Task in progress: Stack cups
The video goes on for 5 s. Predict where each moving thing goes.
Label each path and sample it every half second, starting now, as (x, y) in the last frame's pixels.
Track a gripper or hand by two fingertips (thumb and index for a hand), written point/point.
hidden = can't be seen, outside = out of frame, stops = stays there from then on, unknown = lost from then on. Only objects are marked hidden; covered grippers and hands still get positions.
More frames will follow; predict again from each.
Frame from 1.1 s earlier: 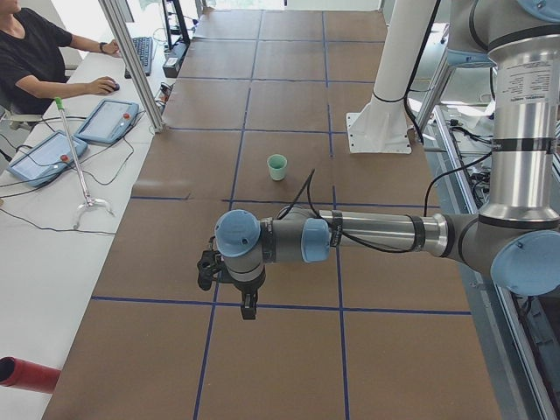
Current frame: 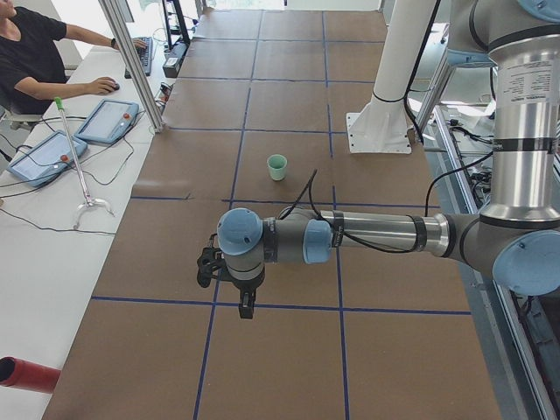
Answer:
light green cup: hidden hidden (273, 239) (273, 239) (273, 239) (272, 235) (266, 205) (263, 179) (271, 163) (276, 154) (276, 159)
robot gripper: (246, 318)/(248, 303) (239, 310)/(243, 295) (253, 269)/(254, 256) (262, 259)/(262, 247) (270, 256)/(269, 245) (277, 249)/(275, 238) (273, 217)/(270, 208) (272, 189)/(268, 181) (278, 171)/(275, 164) (283, 161)/(279, 153) (283, 163)/(279, 154)

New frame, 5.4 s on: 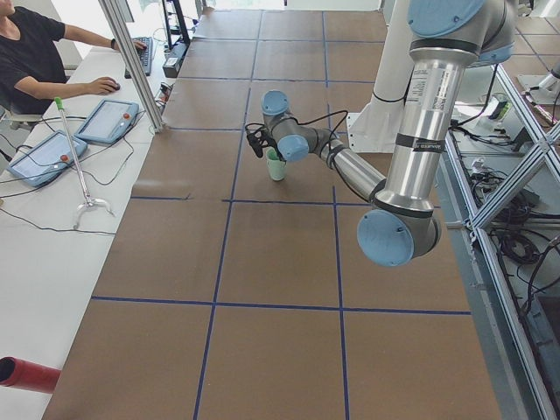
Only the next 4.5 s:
robot gripper: (283, 165)/(279, 155) (276, 191)/(274, 181) (269, 218)/(269, 208) (263, 246)/(265, 235) (262, 274)/(263, 262) (261, 303)/(262, 289) (260, 321)/(260, 306) (259, 319)/(260, 304) (257, 317)/(258, 302) (256, 314)/(257, 300)
human hand on the right: (138, 48)/(146, 45) (138, 48)/(146, 45) (138, 48)/(146, 45) (138, 48)/(146, 46) (138, 49)/(145, 46) (138, 49)/(145, 46) (136, 49)/(144, 46) (133, 50)/(140, 45) (128, 56)/(135, 51) (123, 62)/(129, 58)

